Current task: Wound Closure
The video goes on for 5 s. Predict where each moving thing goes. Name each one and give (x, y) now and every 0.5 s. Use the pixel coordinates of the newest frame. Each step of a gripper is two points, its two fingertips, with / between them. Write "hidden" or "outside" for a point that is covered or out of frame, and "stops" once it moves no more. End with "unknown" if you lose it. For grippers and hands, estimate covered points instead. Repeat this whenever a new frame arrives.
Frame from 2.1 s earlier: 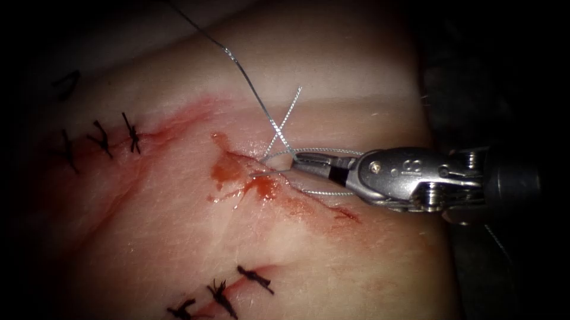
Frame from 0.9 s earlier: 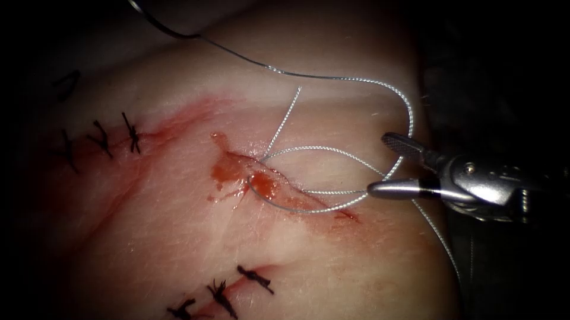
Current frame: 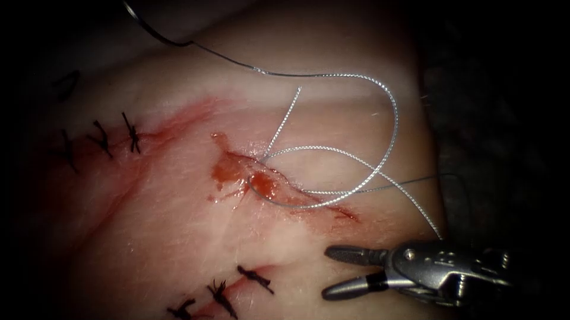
braided suture thread: (349, 155) (349, 155) (347, 160) (347, 158) (348, 157) (350, 153) (355, 146) (365, 135) (370, 140) (365, 160) (365, 160)
right gripper: (326, 252)/(322, 294) (273, 168)/(266, 185) (251, 155)/(236, 193) (265, 149)/(249, 191) (265, 152)/(253, 191) (250, 164)/(245, 185) (291, 166)/(288, 174) (408, 161)/(404, 170) (496, 152)/(494, 162) (450, 208)/(447, 230) (286, 186)/(277, 204)

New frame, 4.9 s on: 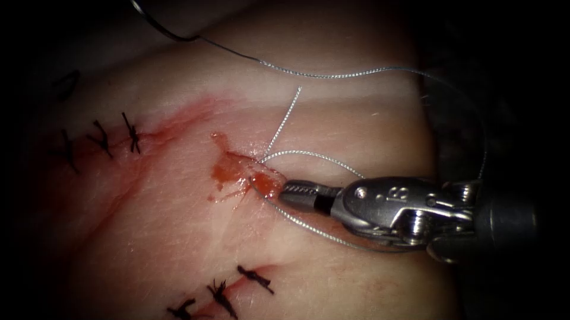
braided suture thread: (365, 160) (365, 160) (367, 160) (361, 156) (356, 152) (354, 151) (354, 151) (353, 156) (353, 156) (351, 147) (350, 139)
right gripper: (284, 186)/(280, 196) (292, 188)/(268, 232) (284, 204)/(281, 209) (361, 192)/(357, 207) (439, 180)/(432, 206) (343, 179)/(324, 215) (308, 178)/(292, 205) (305, 191)/(280, 233) (293, 202)/(272, 236) (391, 194)/(379, 215) (489, 186)/(485, 194)

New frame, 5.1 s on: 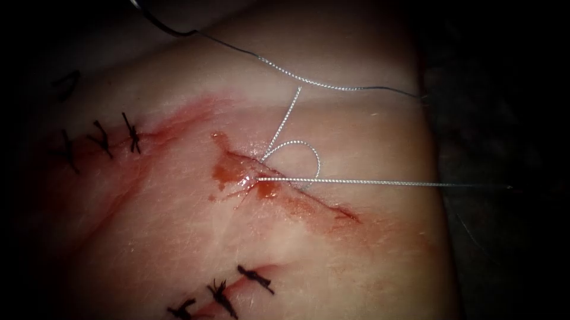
curved suture needle: (158, 22) (157, 22) (156, 21) (145, 28) (118, 47) (92, 65) (71, 81) (61, 116) hidden hidden (62, 165)
braided suture thread: (350, 138) (350, 137) (351, 136) (347, 140) (336, 151) (325, 162) (316, 168) (311, 166) stops
left gripper: outside outside outside outside outside outside outside outside (126, 101)/(109, 158) (246, 143)/(223, 224) (387, 290)/(358, 319)
right gripper: (509, 184)/(507, 189) (524, 183)/(522, 188) (539, 181)/(538, 187) (542, 167)/(540, 176) (529, 134)/(524, 151) (516, 102)/(508, 126) (489, 94)/(478, 124) (451, 119)/(436, 152) (457, 120)/(441, 151) (466, 118)/(451, 148) (476, 113)/(462, 144)

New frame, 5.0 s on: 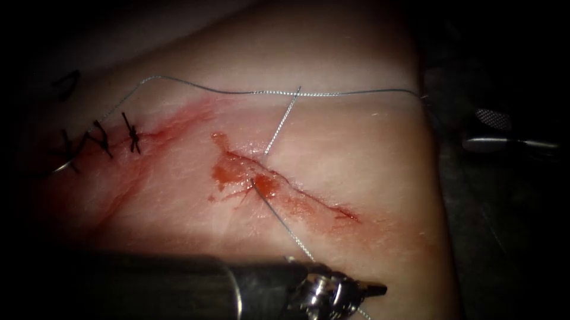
braided suture thread: (310, 166) (310, 166) (315, 155) (303, 119) (295, 118) (292, 119) stops
left gripper: (387, 290)/(358, 319) (388, 319)/(383, 319) (392, 248)/(387, 257) (265, 88)/(265, 94) (230, 77)/(229, 84) (220, 77)/(219, 84) (220, 77)/(219, 84) (215, 58)/(216, 88) (242, 41)/(242, 73) (292, 33)/(290, 43) (328, 69)/(323, 71)
right gripper: (476, 113)/(462, 144) (477, 116)/(464, 146) (481, 116)/(468, 146) (506, 4)/(499, 31) (421, 95)/(420, 126) (431, 125)/(421, 158) (423, 158)/(417, 179) (415, 164)/(411, 174) (411, 159)/(409, 166) (406, 159)/(404, 166) (402, 159)/(399, 167)

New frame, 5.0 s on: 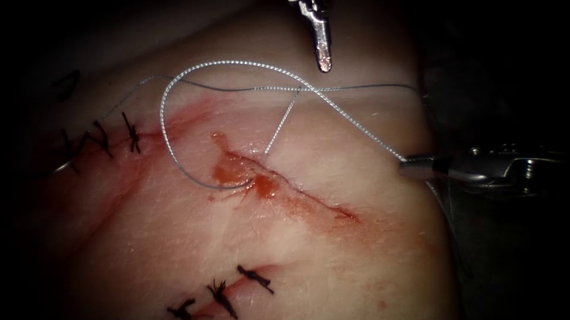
braided suture thread: (289, 116) (289, 118) (291, 116) (291, 118) (290, 117) (287, 114) (269, 99) (251, 84) (255, 84) (255, 81) (263, 86)
left gripper: (328, 69)/(323, 71) (311, 122)/(306, 123) (321, 102)/(316, 103) (324, 106)/(320, 107) (321, 91)/(317, 92) (305, 71)/(301, 72) (261, 30)/(259, 34) (272, 8)/(271, 13) (300, 16)/(300, 20) (266, 26)/(267, 32) (248, 58)/(250, 63)
right gripper: (402, 159)/(399, 167) (403, 162)/(400, 170) (400, 164)/(397, 172) (401, 167)/(398, 175) (405, 159)/(398, 185) (418, 124)/(403, 165) (400, 64)/(385, 93) (299, 116)/(296, 124) (224, 142)/(221, 150) (189, 147)/(185, 155) (211, 108)/(205, 116)

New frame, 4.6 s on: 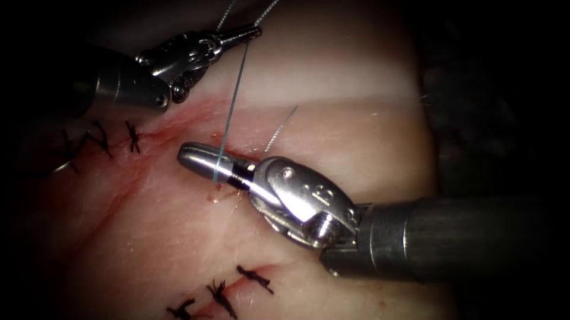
braided suture thread: (255, 80) (266, 87) (275, 92) (278, 92) (280, 92) (277, 96) (276, 105) (273, 101) stops
left gripper: (259, 28)/(261, 34) (245, 65)/(247, 71) (237, 94)/(239, 100) (251, 93)/(252, 99) (264, 91)/(265, 97) (267, 94)/(268, 101) (257, 109)/(258, 115) (243, 103)/(244, 109) (242, 96)/(243, 103) (250, 101)/(251, 108) (257, 106)/(258, 113)
right gripper: (182, 148)/(178, 156) (218, 99)/(212, 106) (247, 64)/(240, 71) (246, 89)/(240, 95) (245, 113)/(241, 120) (222, 145)/(219, 153) (228, 132)/(225, 140) (257, 107)/(252, 115) (255, 108)/(250, 115) (237, 115)/(233, 122) (219, 122)/(215, 129)

